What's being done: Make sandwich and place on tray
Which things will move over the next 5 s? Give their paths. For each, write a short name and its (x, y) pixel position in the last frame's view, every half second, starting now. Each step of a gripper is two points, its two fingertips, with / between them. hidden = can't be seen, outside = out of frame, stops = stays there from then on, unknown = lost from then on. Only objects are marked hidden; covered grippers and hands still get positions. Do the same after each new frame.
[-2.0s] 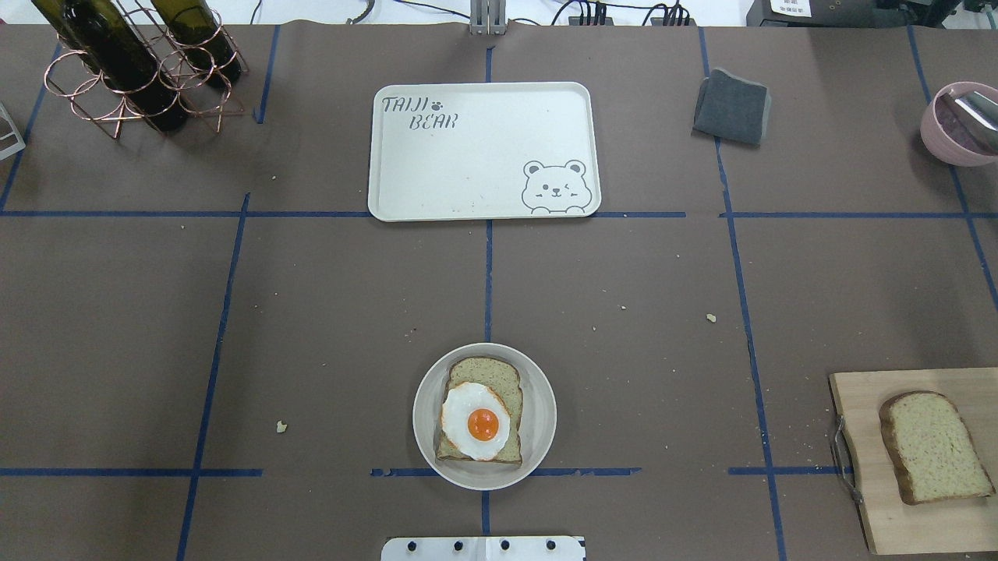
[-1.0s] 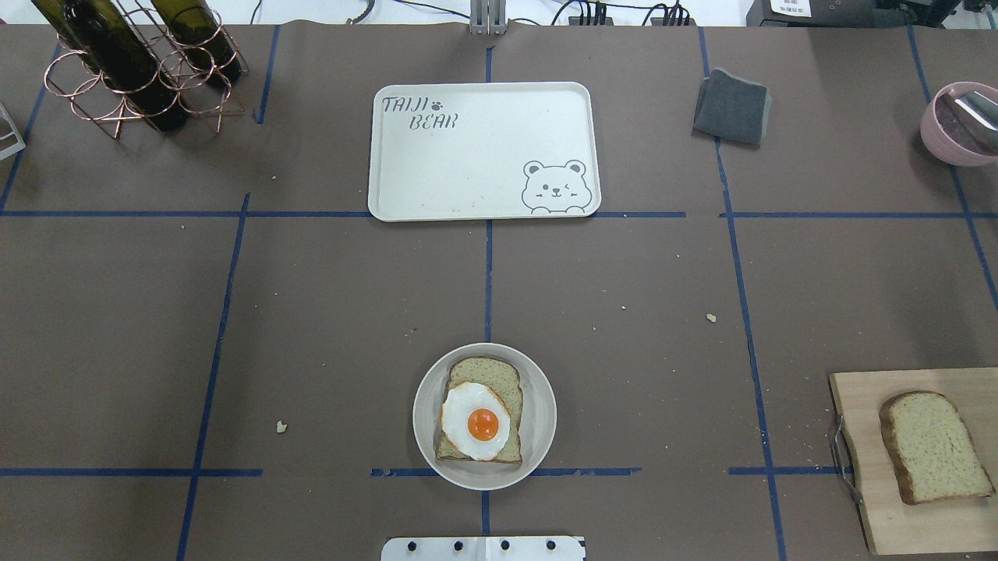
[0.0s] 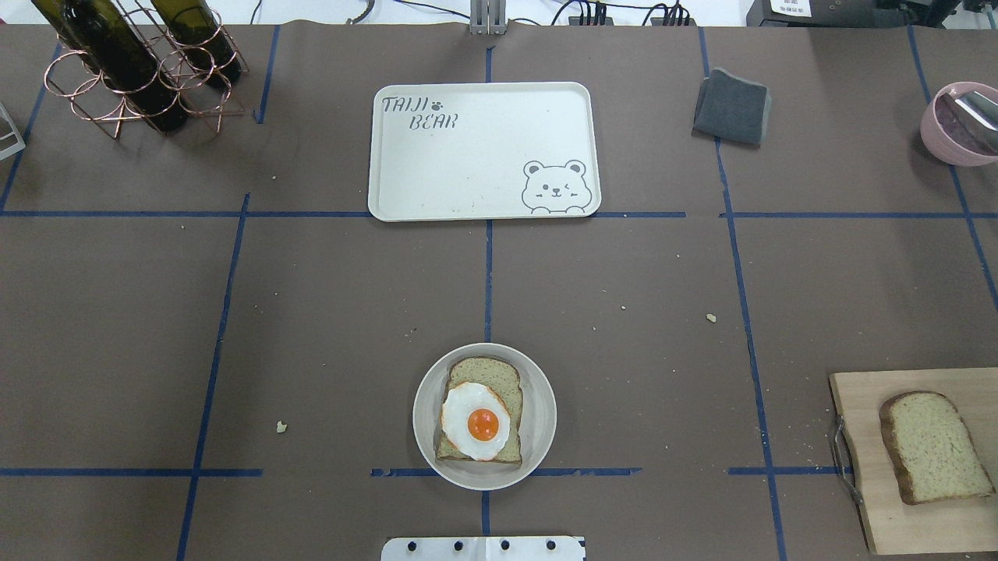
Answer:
bread slice: (936, 447) (936, 447) (936, 447) (936, 447) (936, 447) (927, 451) (923, 453) (884, 436) (802, 418) (658, 410) (515, 402)
robot's right gripper: outside outside (975, 413)/outside (933, 421)/(969, 418) (932, 430)/(962, 426) (942, 430)/(947, 430) (942, 433)/(944, 432) (909, 418)/(910, 417) (752, 342)/(753, 343) (564, 345)/(567, 345) (519, 378)/(521, 378)

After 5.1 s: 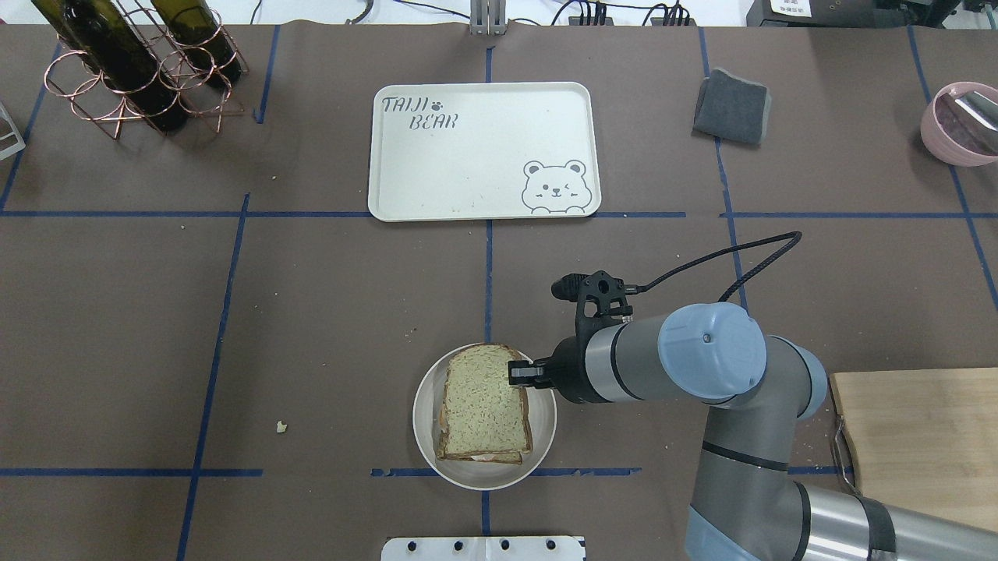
robot's left gripper: outside outside outside outside outside outside (80, 218)/(109, 252) (221, 302)/(265, 315) (326, 370)/(368, 366) (401, 406)/(433, 401) (409, 421)/(435, 417)
robot's right gripper: (515, 380)/(518, 380) (510, 391)/(512, 391) (509, 371)/(529, 372) (569, 299)/(625, 301) (712, 235)/(772, 231) (939, 242)/outside outside outside outside stops

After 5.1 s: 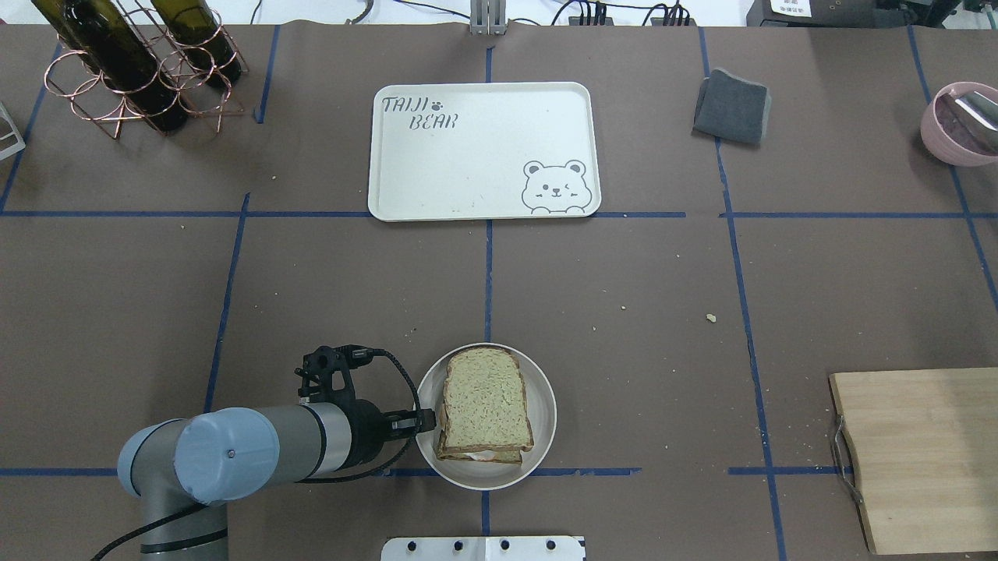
bread slice: (485, 400) (488, 401) (494, 392) (506, 341) (515, 198) (509, 147) (502, 141) stops
round white plate: (485, 416) (489, 416) (495, 407) (506, 356) (509, 209) (500, 157) stops
bread slice: (480, 411) (484, 412) (491, 404) (502, 354) (506, 210) (499, 159) (492, 154) stops
fried egg: (476, 421) (480, 422) (486, 414) (497, 362) (503, 217) (496, 166) stops
robot's left gripper: (410, 421)/(435, 417) (425, 419)/(428, 419) (433, 410)/(436, 410) (451, 309)/(453, 308) (451, 183)/(454, 183) (439, 150)/(441, 149) (434, 147)/(443, 147) (367, 135)/(417, 138) (224, 173)/(279, 188) outside/(15, 213) outside

